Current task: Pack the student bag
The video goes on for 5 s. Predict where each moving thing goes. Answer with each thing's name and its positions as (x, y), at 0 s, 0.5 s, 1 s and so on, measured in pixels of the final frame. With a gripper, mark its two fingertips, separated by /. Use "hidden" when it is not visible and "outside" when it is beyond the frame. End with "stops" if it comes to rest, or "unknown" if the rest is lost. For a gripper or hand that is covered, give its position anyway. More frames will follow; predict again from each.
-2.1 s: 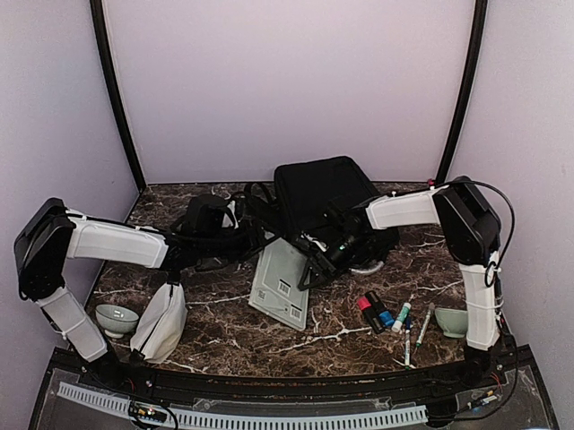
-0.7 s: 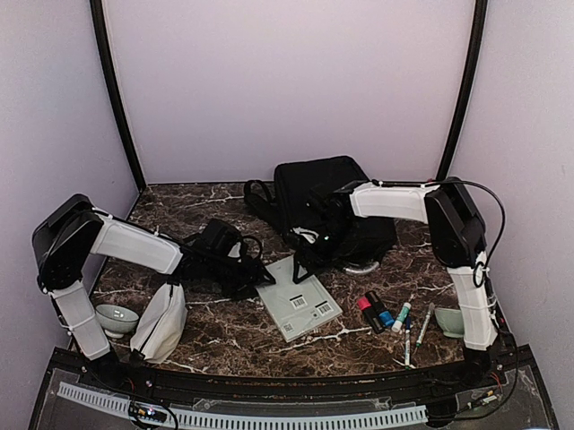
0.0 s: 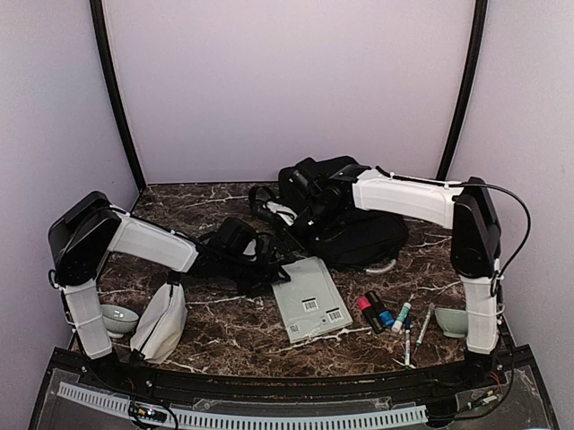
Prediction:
pale grey notebook: (309, 298) (314, 303) (314, 303) (314, 295) (320, 273) (326, 268) (326, 265) (330, 261) (354, 222) (417, 180) (425, 189)
robot's left gripper: (271, 289)/(288, 278) (268, 286)/(288, 275) (270, 301)/(290, 289) (280, 306)/(296, 295) (287, 292)/(302, 281) (291, 276)/(305, 265) (292, 275)/(305, 265) (291, 275)/(304, 264) (281, 244)/(301, 242) (346, 218)/(365, 237) (354, 244)/(369, 264)
robot's right gripper: (267, 265)/(281, 252) (317, 264)/(334, 255) (327, 292)/(345, 284) (305, 268)/(320, 263) (301, 242)/(315, 236) (316, 252)/(332, 247) (320, 243)/(325, 243) (319, 257)/(324, 257) (353, 210)/(355, 212) (417, 170)/(420, 172) (426, 179)/(430, 182)

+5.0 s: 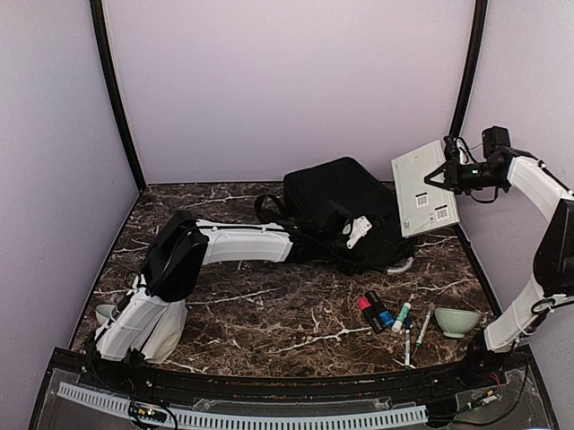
pale grey notebook: (425, 189) (423, 195) (402, 225) (380, 255) (358, 281) (333, 273) (318, 263) (320, 260) (316, 259) (311, 258) (314, 264)
black backpack: (345, 215) (344, 215) (335, 213) (326, 212) (317, 211) (302, 211) (292, 211) (291, 213) stops
robot's left gripper: (354, 244)/(369, 264) (361, 254)/(365, 259) (341, 223)/(342, 224) (311, 210)/(312, 210) (309, 207)/(311, 207) (292, 201)/(294, 201) (284, 205)/(285, 205) (288, 206)/(290, 206) (291, 208)/(292, 208) (291, 213)/(292, 214) (291, 216)/(292, 216)
robot's right gripper: (426, 179)/(430, 182) (428, 183)/(431, 185) (429, 176)/(431, 179) (383, 240)/(384, 242) (359, 270)/(360, 271) (330, 259)/(331, 263) (319, 249)/(319, 255) (321, 240)/(322, 245) (315, 247)/(317, 251) (308, 245)/(310, 249) (314, 251)/(317, 256)

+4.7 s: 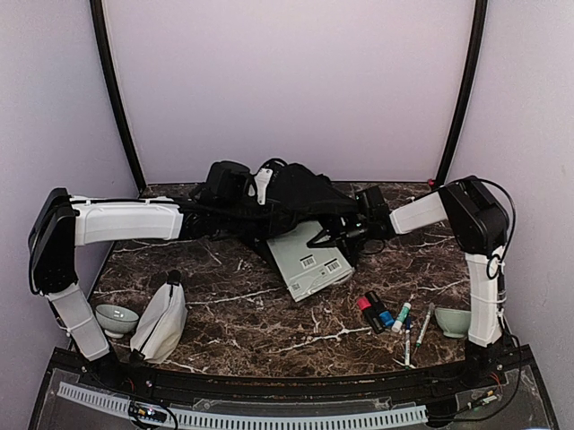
pale grey notebook: (309, 257) (317, 268) (315, 271) (315, 274) (316, 274) (315, 271) (313, 268) (307, 244) (303, 233) (300, 229) (300, 228)
robot's right gripper: (309, 247)/(311, 251) (314, 254)/(317, 260) (311, 256)/(320, 266) (312, 256)/(331, 261) (330, 269)/(346, 260) (333, 302)/(335, 272) (332, 304)/(330, 278) (314, 268)/(317, 246) (326, 246)/(326, 225) (323, 236)/(327, 216) (323, 258)/(326, 234)

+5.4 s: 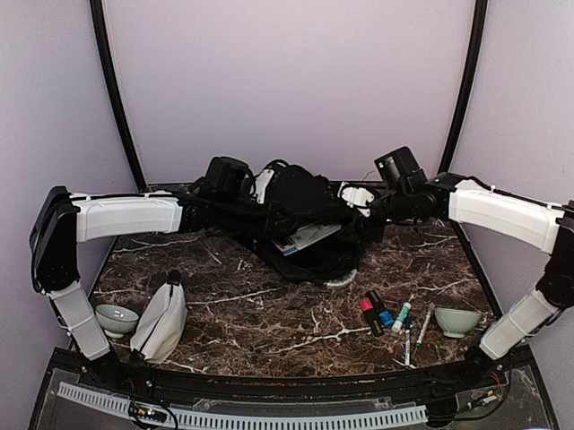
white pencil pouch: (161, 321) (161, 321) (161, 321) (161, 321) (161, 322) (175, 332) (180, 335) (178, 337) (172, 338) (254, 323) (251, 321)
robot's left gripper: (292, 220)/(293, 220) (292, 222)/(293, 222) (263, 218)/(280, 222) (176, 270)/(210, 279) (148, 305)/(179, 318) (211, 317)/(214, 319) (224, 303)/(243, 313) (175, 323)/(198, 338) (185, 332)/(191, 337) (266, 316)/(268, 318) (258, 323)/(268, 347)
robot's right gripper: (338, 238)/(346, 214) (326, 233)/(336, 209) (326, 216)/(328, 212) (325, 216)/(327, 213) (324, 217)/(326, 214) (322, 214)/(322, 213) (321, 211)/(321, 210) (319, 213)/(320, 213) (318, 214)/(318, 214) (322, 209)/(323, 208) (322, 210)/(323, 209)

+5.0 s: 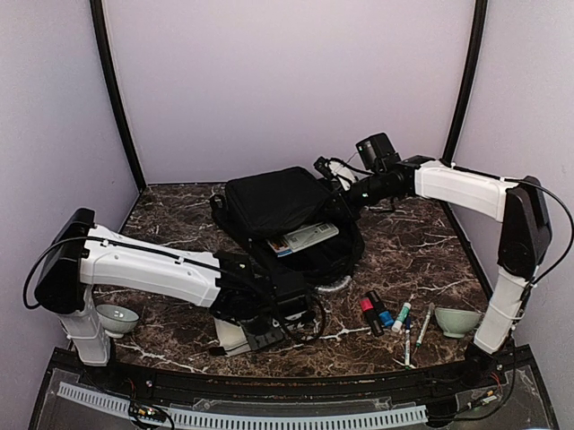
robot's left gripper: (260, 319)/(271, 342) (252, 315)/(259, 337) (266, 307)/(266, 308) (310, 264)/(311, 266) (311, 228)/(311, 230) (304, 225)/(304, 226) (291, 216)/(291, 217) (298, 214)/(306, 234) (305, 252)/(318, 277) (242, 268)/(260, 283) (229, 265)/(247, 272)
robot's right gripper: (322, 209)/(323, 209) (322, 210)/(322, 210) (321, 210)/(322, 210) (321, 210)/(322, 209) (321, 208)/(322, 207) (318, 206)/(319, 205) (316, 202)/(317, 202) (318, 203)/(318, 202) (324, 218)/(324, 217) (332, 256)/(337, 248) (335, 257)/(339, 238)

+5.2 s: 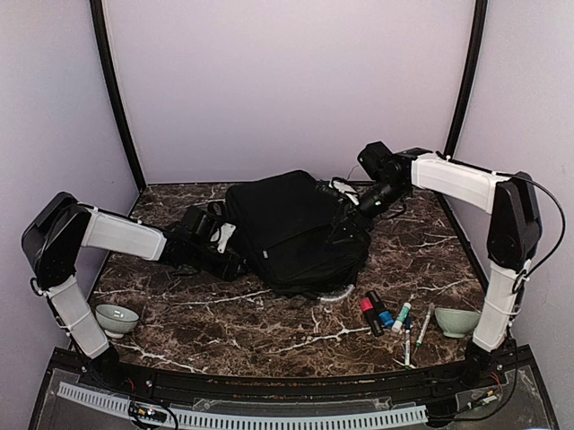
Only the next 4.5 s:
black backpack: (296, 234) (296, 234) (295, 234) (291, 233) (284, 232) (280, 232) stops
robot's left gripper: (232, 265)/(247, 272) (240, 262)/(250, 269) (248, 266)/(248, 267) (250, 281)/(250, 282) (277, 292)/(278, 293) (257, 304)/(267, 312) (248, 264)/(256, 283) (268, 263)/(268, 284) (258, 254)/(255, 276) (263, 258)/(263, 260)
robot's right gripper: (330, 245)/(334, 226) (283, 218)/(291, 207) (267, 234)/(279, 229) (265, 238)/(278, 234) (266, 239)/(278, 237) (273, 241)/(285, 237) (308, 262)/(320, 252) (333, 262)/(345, 256) (333, 262)/(345, 257) (335, 255)/(347, 250)

